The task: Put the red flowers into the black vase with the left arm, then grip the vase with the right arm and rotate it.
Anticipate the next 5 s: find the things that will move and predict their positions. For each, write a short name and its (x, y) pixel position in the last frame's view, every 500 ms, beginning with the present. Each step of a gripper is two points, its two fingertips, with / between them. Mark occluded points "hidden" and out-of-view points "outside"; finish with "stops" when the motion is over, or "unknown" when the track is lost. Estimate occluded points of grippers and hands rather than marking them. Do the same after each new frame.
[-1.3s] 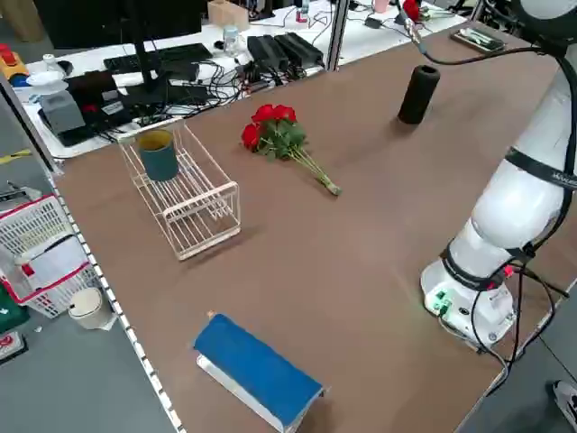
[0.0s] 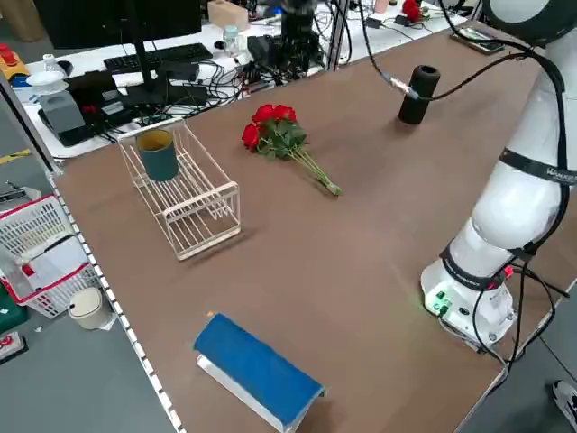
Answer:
red rose bouquet: (283, 141) (283, 141) (283, 141) (283, 141) (283, 141) (282, 140) (280, 139) (278, 128) (281, 92) (292, 49) (299, 27)
left gripper: (285, 77)/(307, 66) (289, 106)/(310, 95) (292, 136)/(313, 124) (296, 165)/(316, 153) (295, 169)/(312, 159) (296, 168)/(308, 160) (298, 166)/(305, 160) (298, 155)/(303, 150) (305, 120)/(309, 115) (320, 75)/(325, 70) (343, 42)/(348, 36)

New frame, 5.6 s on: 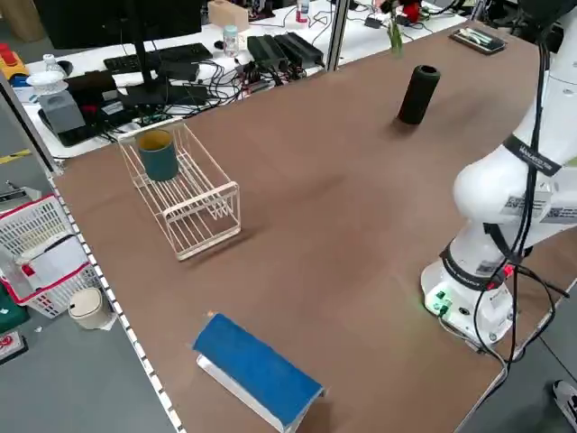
left gripper: (384, 8)/(390, 5) outside outside outside outside (444, 17)/(449, 13) (440, 24)/(445, 19) (435, 30)/(441, 26) (432, 38)/(437, 34) (428, 47)/(434, 42) (426, 54)/(431, 49)

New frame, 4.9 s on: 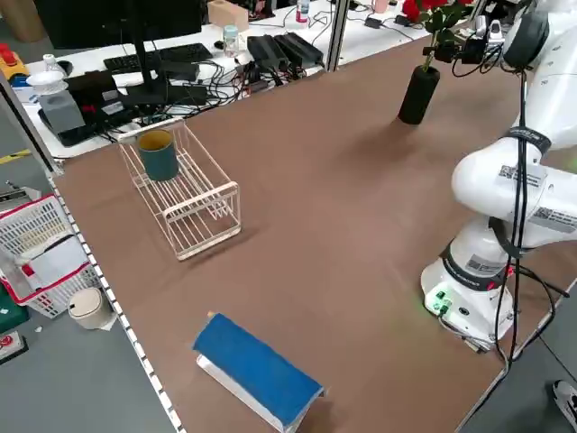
red rose bouquet: (438, 22) (437, 25) (436, 29) (435, 34) (434, 41) (433, 45) stops
left gripper: (426, 53)/(431, 49) (426, 56)/(431, 52) (426, 59)/(431, 55) (426, 62)/(432, 56) (427, 65)/(434, 54) (430, 66)/(438, 52) (441, 62)/(448, 47) (456, 53)/(463, 37) outside outside outside

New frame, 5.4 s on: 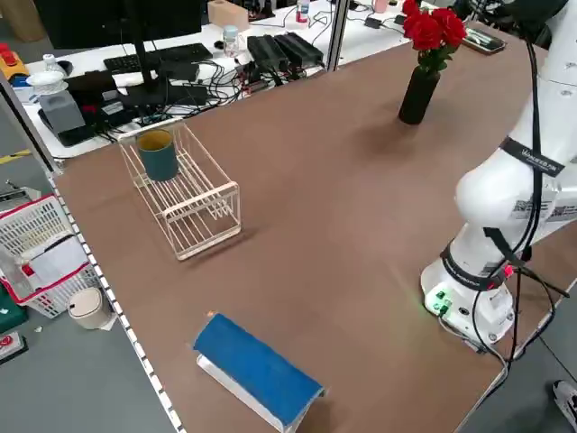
red rose bouquet: (432, 49) (432, 49) (432, 49) (432, 48) (433, 48) (433, 46) (434, 44) (435, 41) (439, 43) (443, 44) (448, 43)
black cylindrical vase: (419, 95) (419, 95) (419, 95) (419, 95) (419, 95) (420, 94) (420, 93) (418, 91) (423, 89) (426, 85) (427, 79)
right gripper: (442, 20)/(462, 26) (433, 34)/(454, 41) (424, 50)/(446, 58) (418, 64)/(440, 71) (418, 69)/(439, 76) (418, 69)/(439, 77) (419, 68)/(438, 76) (419, 66)/(439, 73) (424, 63)/(444, 71) (426, 60)/(447, 68) (426, 56)/(447, 63)

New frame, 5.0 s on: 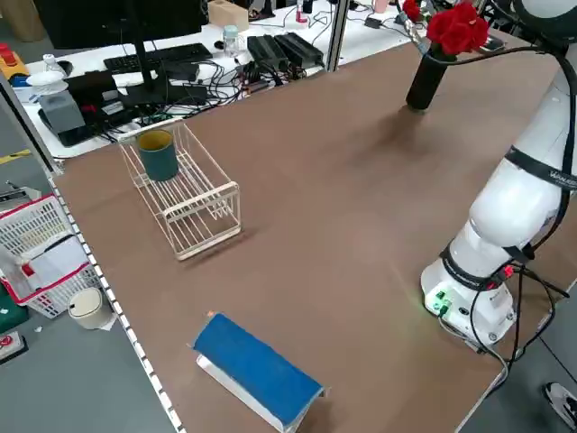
right gripper: (426, 56)/(447, 63) (426, 58)/(447, 66) (425, 59)/(446, 67) (425, 59)/(446, 67) (425, 59)/(446, 68) (424, 58)/(448, 68) (424, 56)/(449, 66) (423, 52)/(449, 63) (423, 49)/(448, 59) (424, 43)/(449, 53) (425, 33)/(450, 42)

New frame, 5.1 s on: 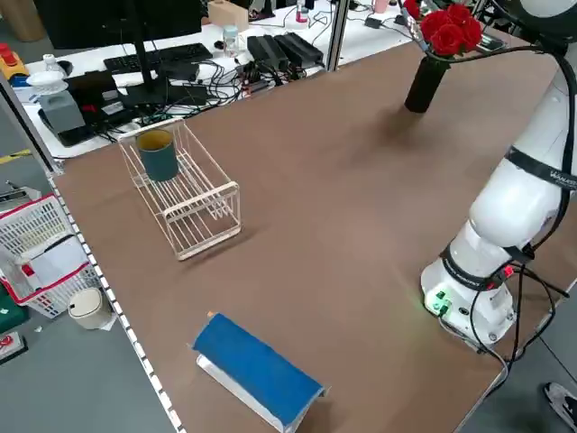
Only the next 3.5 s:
right gripper: (426, 31)/(450, 40) (432, 17)/(455, 25) outside outside outside outside outside outside

